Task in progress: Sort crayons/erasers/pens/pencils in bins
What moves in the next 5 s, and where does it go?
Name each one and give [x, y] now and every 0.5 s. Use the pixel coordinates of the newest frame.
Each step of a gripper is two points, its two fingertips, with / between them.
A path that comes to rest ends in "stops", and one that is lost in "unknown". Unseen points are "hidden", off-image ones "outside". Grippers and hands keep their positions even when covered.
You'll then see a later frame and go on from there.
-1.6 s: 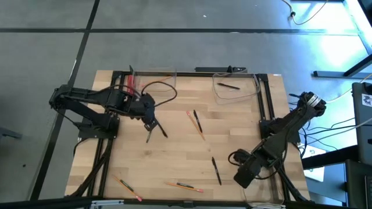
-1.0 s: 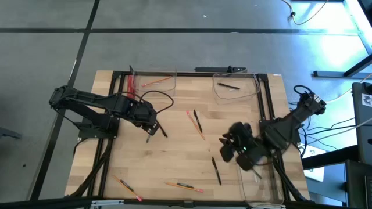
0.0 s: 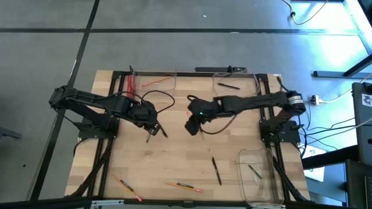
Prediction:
dark green crayon: [149, 137] [149, 137] [149, 137] [149, 137] [149, 137] hidden hidden hidden hidden [160, 123] [162, 121]
robot's left gripper: [151, 124]/[153, 125] [151, 123]/[153, 124] [149, 126]/[152, 127] [149, 133]/[151, 134] [146, 135]/[148, 136] [147, 138]/[149, 139] [148, 138]/[150, 139] [148, 137]/[148, 137] [149, 136]/[149, 136] [155, 128]/[155, 128] [158, 126]/[158, 126]
robot's right gripper: [187, 122]/[189, 119] [186, 116]/[188, 113] [186, 115]/[189, 112] [186, 119]/[188, 116] [186, 120]/[188, 117] [186, 120]/[188, 117] [186, 120]/[188, 117] [186, 122]/[188, 119] [185, 122]/[186, 118] [179, 119]/[179, 115] [177, 120]/[176, 116]

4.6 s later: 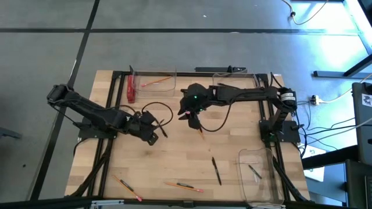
dark green crayon: [160, 123] [163, 121] [169, 120] [171, 120] [172, 119] [173, 118] [173, 118] [173, 118] [178, 117] [184, 117] [188, 117]
robot's left gripper: [156, 128]/[156, 128] [159, 126]/[159, 126] [165, 127]/[165, 127] [168, 126]/[168, 126] [169, 123]/[169, 123] [169, 122]/[169, 122] [169, 122]/[169, 122] [169, 120]/[170, 121] [169, 120]/[171, 123] [163, 122]/[165, 125] [162, 125]/[163, 128]
robot's right gripper: [178, 119]/[178, 115] [176, 120]/[175, 116] [175, 120]/[174, 115] [175, 120]/[174, 115] [174, 120]/[173, 116] [174, 118]/[173, 114] [174, 117]/[173, 116] [174, 118]/[173, 116] [174, 118]/[174, 117] [179, 116]/[179, 115] [197, 115]/[197, 114]

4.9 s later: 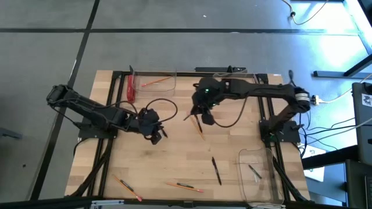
dark green crayon: [188, 117] hidden hidden hidden [254, 180] [254, 179] hidden hidden [253, 169] stops
robot's left gripper: [162, 124]/[163, 127] [162, 126]/[164, 130] [166, 128]/[167, 131] [167, 128]/[167, 131] [167, 133]/[167, 137] [167, 133]/[167, 137] [167, 133]/[167, 137] [167, 133]/[167, 137] [166, 135]/[166, 138] [157, 139]/[157, 142] [155, 138]/[157, 141]
robot's right gripper: [192, 115]/[192, 114] [221, 128]/[220, 127] [245, 153]/[245, 152] [257, 172]/[258, 171] [254, 175]/[255, 174] [253, 175]/[254, 174] [254, 176]/[255, 175] [253, 180]/[254, 180] [236, 163]/[236, 162] [219, 135]/[219, 134] [206, 116]/[208, 112]

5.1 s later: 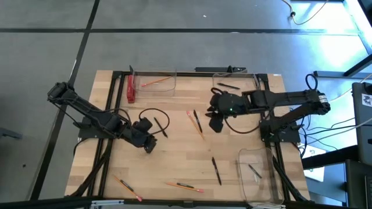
orange pencil with pink eraser: [196, 125] [196, 125] [196, 125] [196, 125] [196, 125] [196, 125] [196, 124] [197, 121] [195, 120] [194, 119] [198, 115]
robot's left gripper: [155, 138]/[157, 140] [145, 151]/[147, 152] [142, 155]/[143, 157] [144, 152]/[145, 155] [146, 149]/[147, 152] stops
robot's right gripper: [206, 115]/[207, 111] [200, 118]/[201, 113] [189, 116]/[190, 112] [194, 119]/[196, 115] [190, 121]/[192, 118] [191, 122]/[193, 118] [193, 123]/[195, 119] [194, 123]/[194, 122] [192, 125]/[193, 124] [188, 124]/[188, 124] [187, 122]/[187, 122]

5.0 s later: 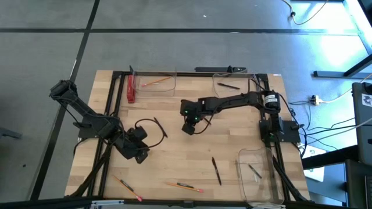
robot's left gripper: [148, 147]/[149, 150] [156, 134]/[157, 137] [167, 116]/[167, 119] [179, 106]/[178, 110] [181, 105]/[180, 109] [167, 113]/[167, 117] [172, 115]/[171, 118] [183, 104]/[183, 107] [185, 103]/[185, 106] [178, 107]/[178, 110] [180, 103]/[180, 107]
robot's right gripper: [187, 122]/[187, 122] [190, 115]/[190, 115] [198, 104]/[199, 104] [206, 100]/[206, 100] [207, 98]/[208, 98] [208, 99]/[208, 98] [210, 104]/[210, 103] [211, 100]/[211, 99] [212, 97]/[212, 97] stops

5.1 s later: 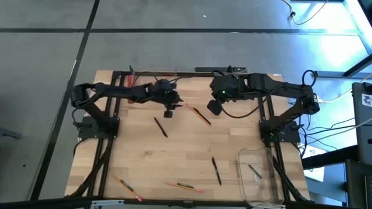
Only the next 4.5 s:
robot's left gripper: [183, 102]/[183, 106] [188, 100]/[187, 104] [188, 104]/[187, 107] [188, 103]/[187, 107] [189, 104]/[188, 107] [188, 105]/[187, 108] [185, 109]/[184, 112] [184, 112]/[184, 112] [184, 113]/[184, 113] [178, 113]/[178, 113]

